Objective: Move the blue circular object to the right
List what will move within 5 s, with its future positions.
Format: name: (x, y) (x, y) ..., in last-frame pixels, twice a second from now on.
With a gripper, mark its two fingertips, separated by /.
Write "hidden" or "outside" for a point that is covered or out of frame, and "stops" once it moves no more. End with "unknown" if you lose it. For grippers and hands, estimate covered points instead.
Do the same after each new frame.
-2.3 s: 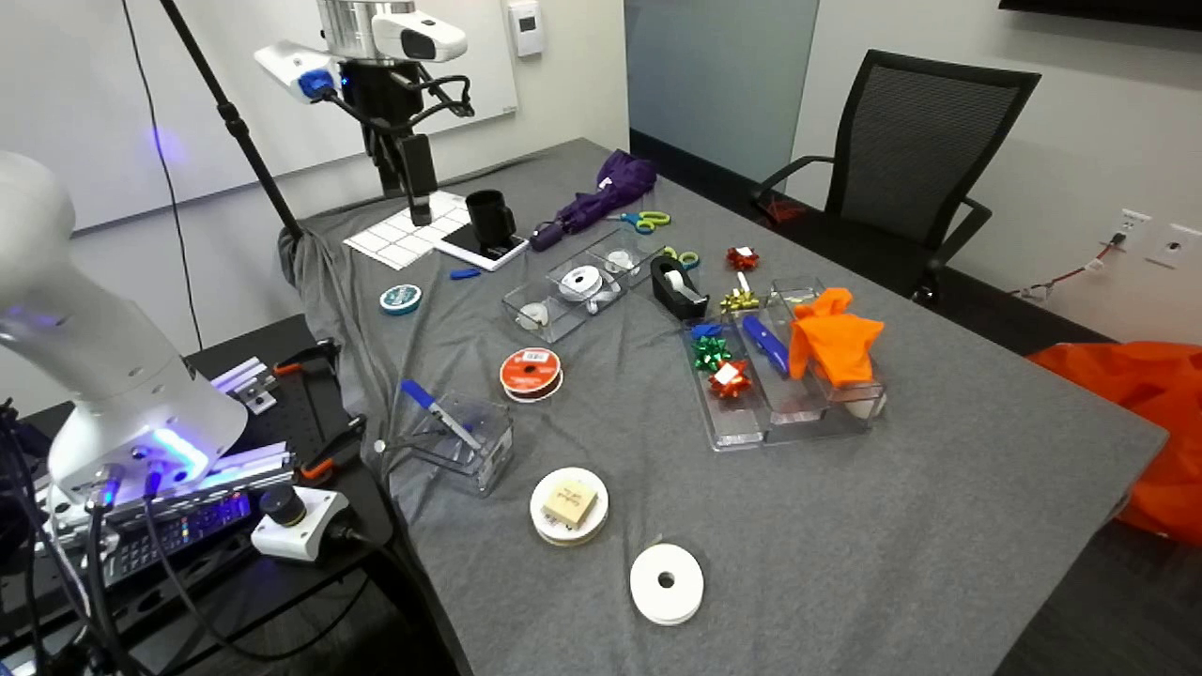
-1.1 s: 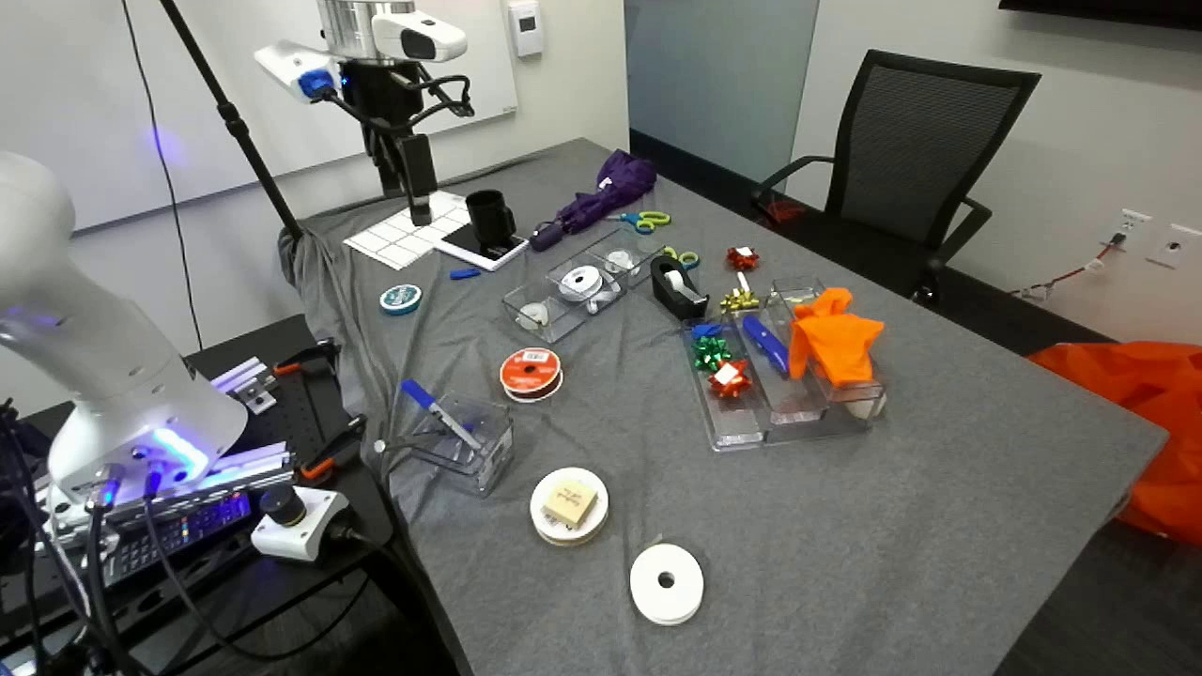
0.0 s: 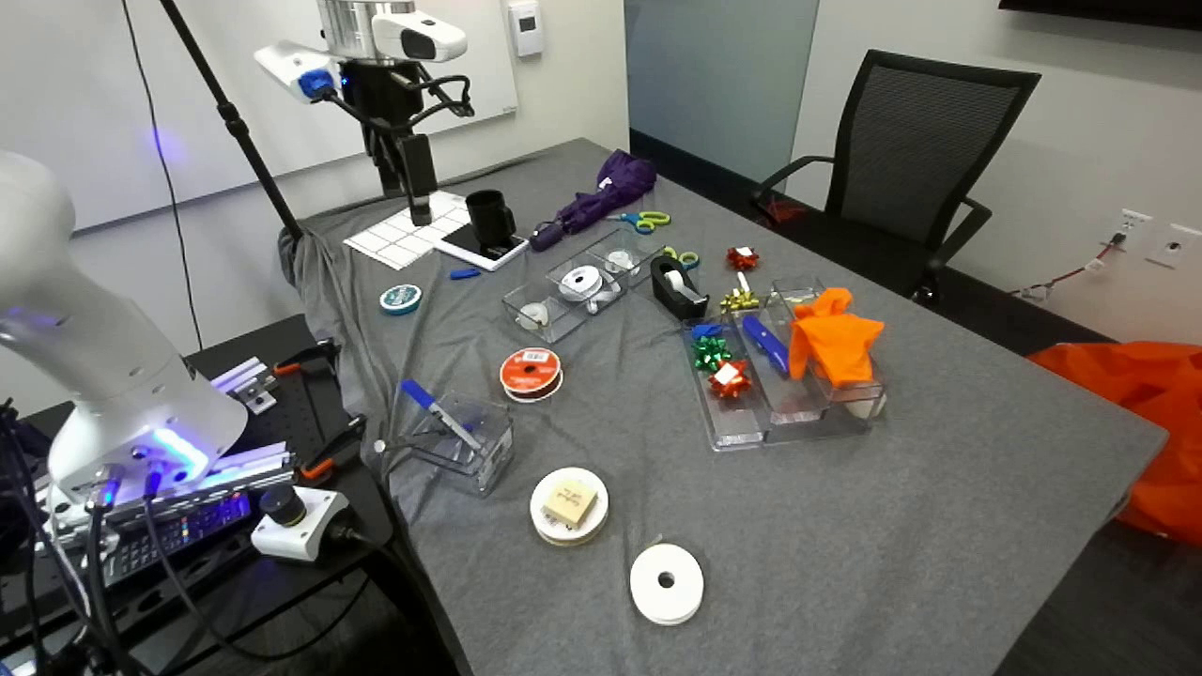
gripper: (425, 221)/(396, 197) (425, 221)/(396, 197) (425, 221)/(396, 197) (425, 221)/(396, 197) (425, 221)/(396, 197) (425, 221)/(396, 197) (425, 221)/(396, 197) (425, 221)/(396, 197) (422, 221)/(395, 197) (401, 233)/(385, 207) (394, 244)/(387, 223)

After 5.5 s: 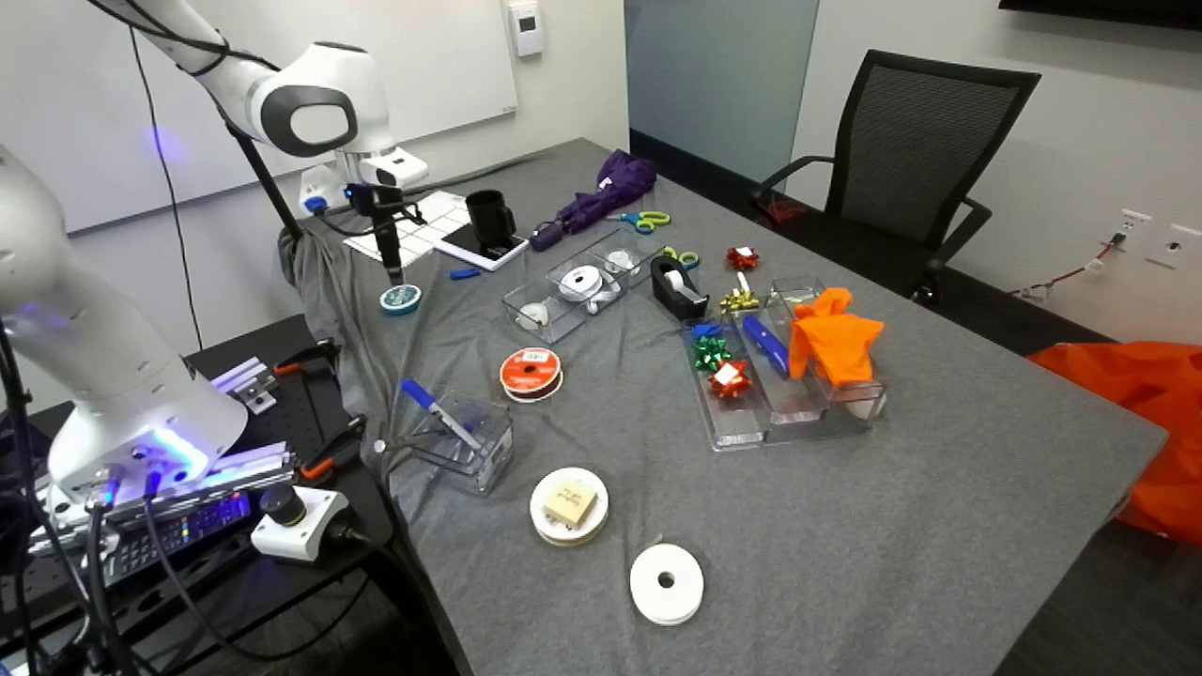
gripper: (400, 280)/(395, 258) (406, 300)/(397, 274) (400, 299)/(389, 271) (402, 302)/(390, 275) (407, 305)/(396, 277) (408, 310)/(398, 283) stops

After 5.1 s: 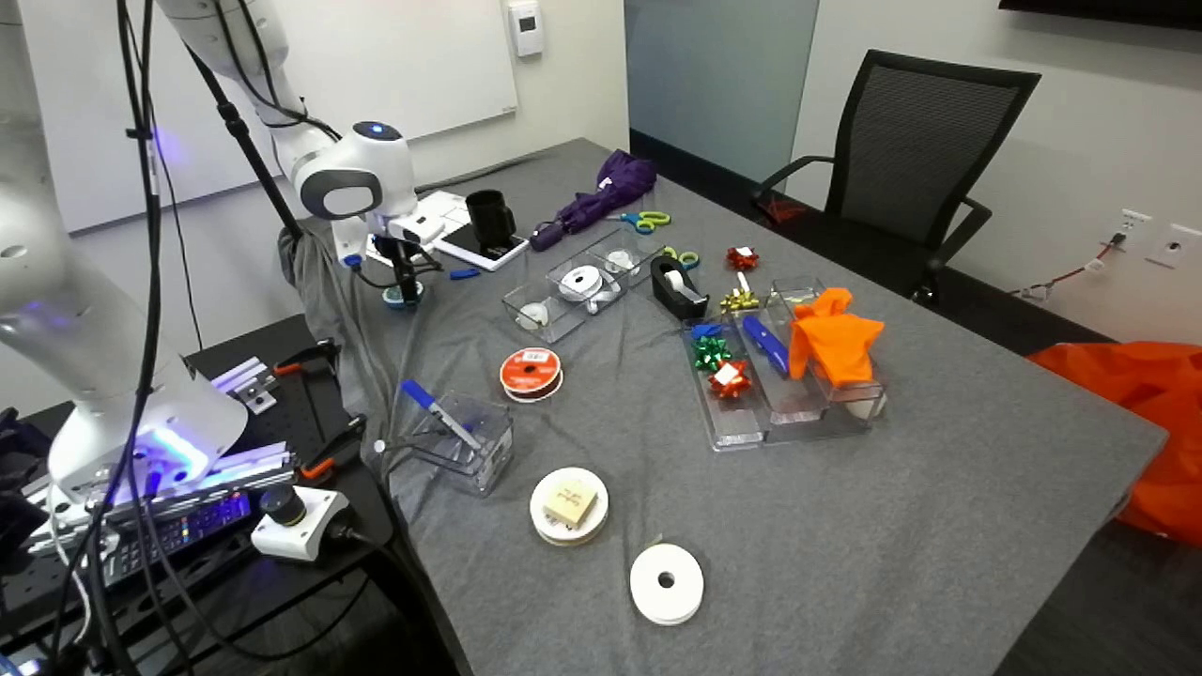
blue ribbon spool: (402, 295) (402, 295) (402, 293) (402, 292) (398, 282) (413, 272) (436, 263) (455, 255) (484, 279) (520, 302) (573, 327)
gripper: (413, 307)/(405, 280) (413, 307)/(404, 281) (410, 307)/(401, 284) (409, 306)/(400, 283) (402, 296)/(394, 272) (416, 290)/(414, 262) (437, 280)/(442, 249) (449, 274)/(456, 242) (463, 280)/(475, 245) (509, 332)/(530, 294) (561, 346)/(586, 309)

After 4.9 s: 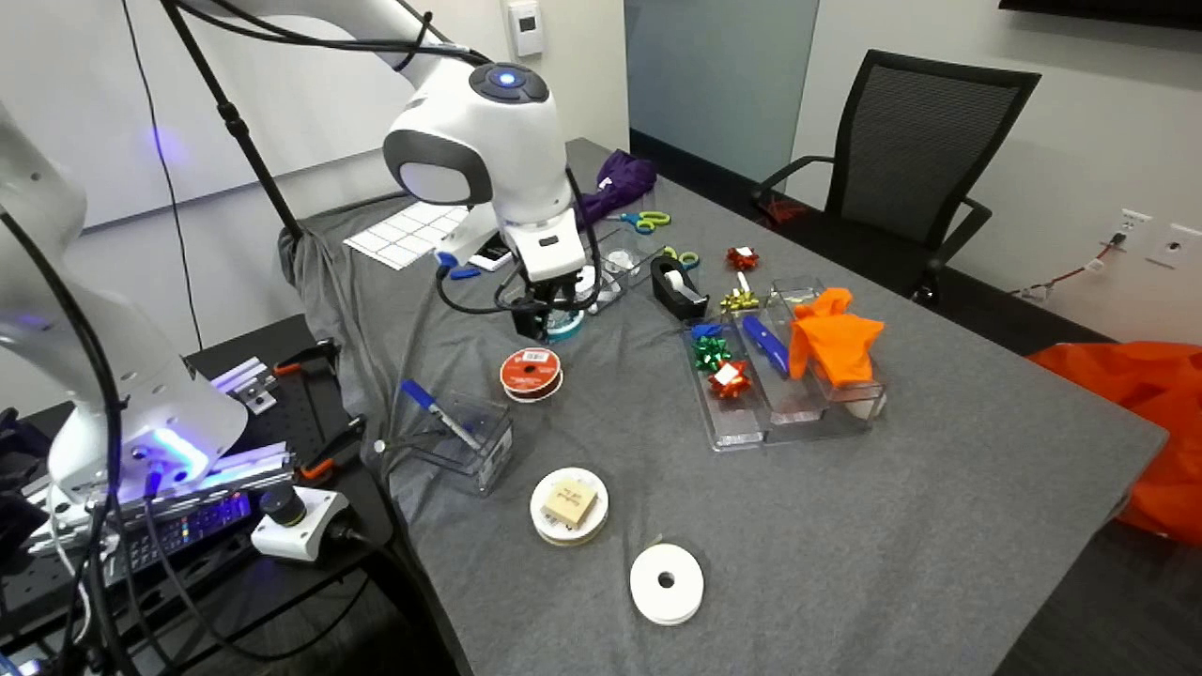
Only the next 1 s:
blue ribbon spool: (558, 319) (618, 349) (641, 384)
gripper: (545, 342)/(568, 304) (600, 369)/(628, 333) (626, 405)/(655, 373)

